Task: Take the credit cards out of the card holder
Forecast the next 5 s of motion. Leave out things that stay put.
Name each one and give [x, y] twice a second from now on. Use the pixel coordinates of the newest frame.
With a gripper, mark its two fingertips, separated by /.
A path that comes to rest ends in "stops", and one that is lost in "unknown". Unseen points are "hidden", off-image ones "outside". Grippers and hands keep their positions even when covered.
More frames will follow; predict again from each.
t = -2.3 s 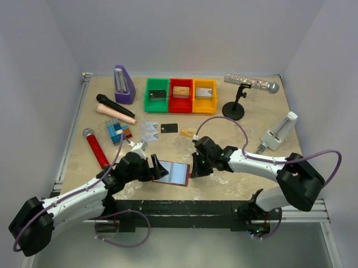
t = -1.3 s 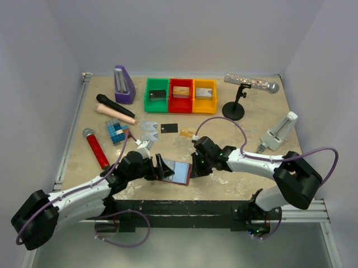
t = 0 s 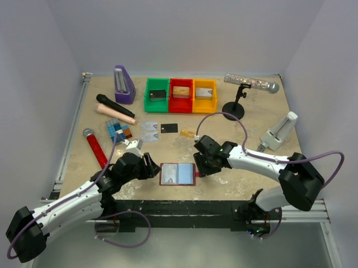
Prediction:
robot's left gripper: [153, 169]/[160, 168] [166, 167]/[166, 167] [165, 169]/[165, 169] [164, 171]/[164, 171] stops
robot's right gripper: [200, 175]/[208, 173] [190, 166]/[195, 165] [173, 171]/[176, 171] [173, 174]/[177, 174] [172, 174]/[177, 174] stops

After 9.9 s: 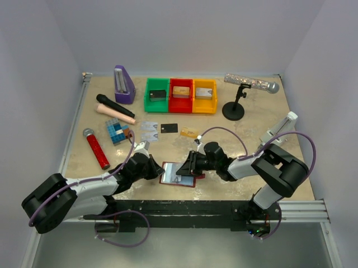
silver credit card: [177, 174] [177, 174] [181, 174] [183, 174] [185, 175] [185, 184] [185, 191] [183, 191] [181, 186] [176, 169] [172, 159]
robot's left gripper: [163, 170]/[163, 170] [163, 170]/[163, 170] [162, 170]/[162, 170] [158, 169]/[167, 168] [159, 161]/[168, 163] [171, 171]/[174, 177] [176, 177]/[175, 183] [177, 182]/[176, 184] [175, 182]/[175, 182] [167, 163]/[167, 163] [165, 158]/[165, 158]
robot's right gripper: [176, 173]/[178, 174] [178, 174]/[178, 174] [182, 174]/[182, 174] [187, 169]/[187, 169] [188, 176]/[188, 176] [190, 188]/[190, 188] [189, 192]/[189, 192] [186, 189]/[186, 189] [185, 187]/[186, 181] [183, 170]/[188, 165] [176, 160]/[179, 157]

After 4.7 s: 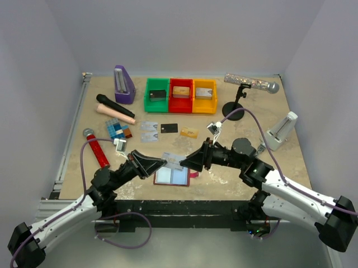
silver credit card: [173, 161] [171, 160] [171, 163] [171, 164] [172, 163] [172, 161] [171, 161] [164, 156] [152, 148] [142, 144] [144, 146]
robot's left gripper: [166, 160]/[166, 160] [163, 156]/[163, 156] [164, 157]/[164, 159] [165, 162]/[165, 163] [165, 164]/[165, 167] [164, 164]/[164, 166] [164, 165]/[164, 165] [158, 160]/[158, 160] [146, 151]/[146, 151] [138, 147]/[138, 147] [143, 151]/[143, 151]
robot's right gripper: [180, 163]/[184, 159] [176, 158]/[177, 157] [175, 163]/[175, 163] [178, 167]/[178, 167] [178, 163]/[178, 163] [178, 163]/[178, 163] [179, 163]/[179, 163] [187, 162]/[191, 157] [196, 165]/[205, 160] [196, 170]/[206, 165] [196, 172]/[205, 168]

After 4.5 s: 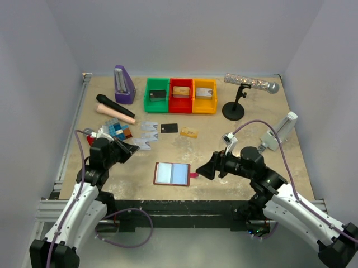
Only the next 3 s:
silver credit card: [142, 144] [144, 146] [146, 147] [148, 148] stops
robot's left gripper: [138, 147]/[138, 147] [143, 151]/[143, 151] [144, 151]/[144, 151] [142, 152]/[144, 151] [137, 155]/[142, 149] [126, 151]/[135, 144] [125, 161]/[143, 155]
robot's right gripper: [196, 170]/[206, 165] [196, 172]/[205, 168] [195, 173]/[205, 168] [196, 173]/[205, 169] [196, 173]/[205, 169] [198, 174]/[209, 170] [208, 164]/[224, 161]

